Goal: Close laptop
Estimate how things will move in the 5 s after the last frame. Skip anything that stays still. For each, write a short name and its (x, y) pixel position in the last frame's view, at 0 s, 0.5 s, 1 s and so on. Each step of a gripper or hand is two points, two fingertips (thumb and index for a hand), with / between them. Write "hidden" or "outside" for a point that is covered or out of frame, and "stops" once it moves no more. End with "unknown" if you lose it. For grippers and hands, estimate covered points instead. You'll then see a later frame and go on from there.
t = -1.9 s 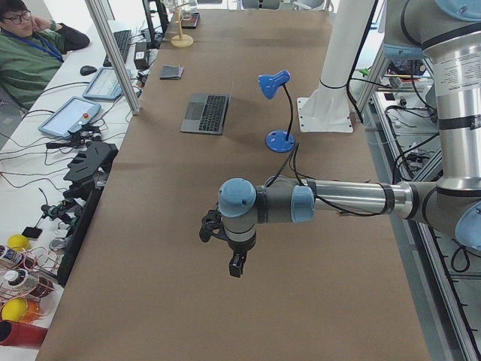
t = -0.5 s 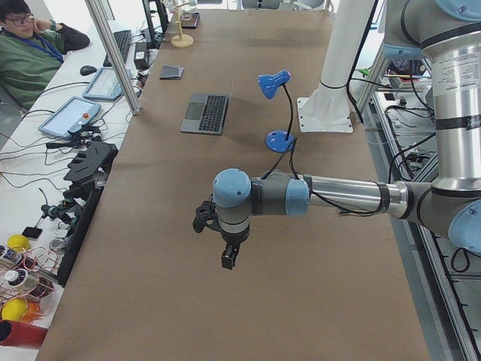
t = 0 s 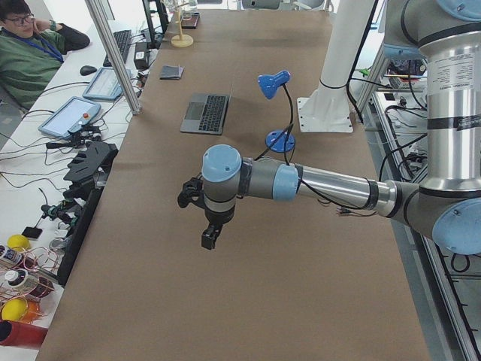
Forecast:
robot's left gripper: (213, 246)/(226, 222) (183, 229)/(203, 210) (181, 221)/(201, 203) (180, 216)/(201, 198) (183, 212)/(201, 192) (194, 193)/(209, 171) (204, 162)/(215, 142) (220, 135)/(221, 133) (238, 112)/(238, 112) (247, 111)/(247, 111) (245, 107)/(245, 107)
robot's right gripper: (253, 8)/(249, 2) (246, 6)/outside (246, 7)/(242, 1) (247, 8)/(243, 4) (246, 12)/(243, 9) (245, 20)/(243, 18) (244, 31)/(244, 30) (247, 46)/(247, 46) (257, 59)/(257, 59) (261, 70)/(261, 70) (256, 74)/(256, 74)

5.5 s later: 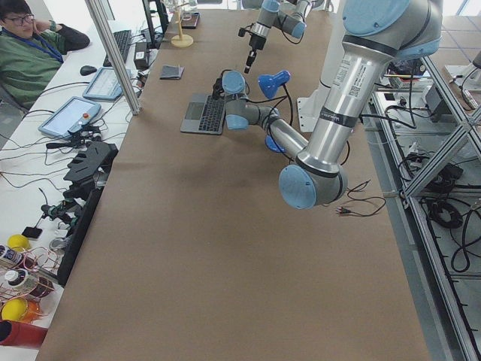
robot's left gripper: (241, 104)/(241, 104) (232, 101)/(232, 101) (222, 101)/(222, 101) (217, 102)/(217, 102) (209, 104)/(209, 104) (200, 109)/(200, 109) (192, 116)/(192, 116) (189, 123)/(189, 123) (189, 117)/(189, 117) (193, 112)/(193, 111) (189, 132)/(193, 123)
robot's right gripper: (247, 75)/(247, 75) (241, 74)/(241, 74) (235, 72)/(235, 72) (224, 72)/(224, 72) (213, 73)/(213, 73) (207, 77)/(207, 77) (203, 83)/(203, 83) (199, 92)/(199, 92) (198, 89)/(198, 89) (206, 70)/(206, 70) (210, 50)/(210, 48)

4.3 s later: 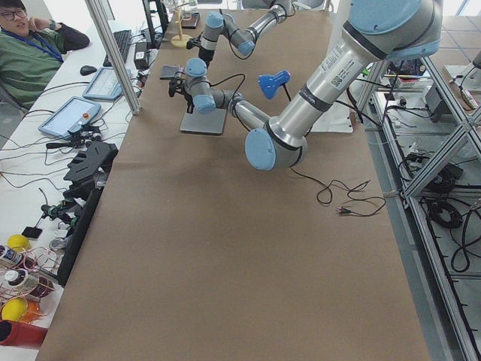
hand on the right: (32, 29)/(29, 23) (33, 27)/(27, 23) (33, 25)/(26, 23) (34, 24)/(27, 22) (35, 20)/(31, 16) (38, 15)/(36, 9) (40, 9)/(40, 1) (45, 7)/(44, 0) (50, 4)/(48, 0) (54, 3)/(51, 0) (55, 4)/(52, 0)
robot's left gripper: (191, 111)/(191, 111) (192, 119)/(193, 116) (182, 154)/(193, 139) (182, 202)/(197, 183) (207, 244)/(218, 221) (216, 257)/(226, 233) (219, 255)/(228, 230) (217, 246)/(227, 222) stops
robot's right gripper: (201, 83)/(201, 83) (208, 59)/(208, 59) (216, 40)/(216, 35) (235, 20)/(234, 12) (253, 16)/(252, 8) (257, 14)/(257, 6) stops

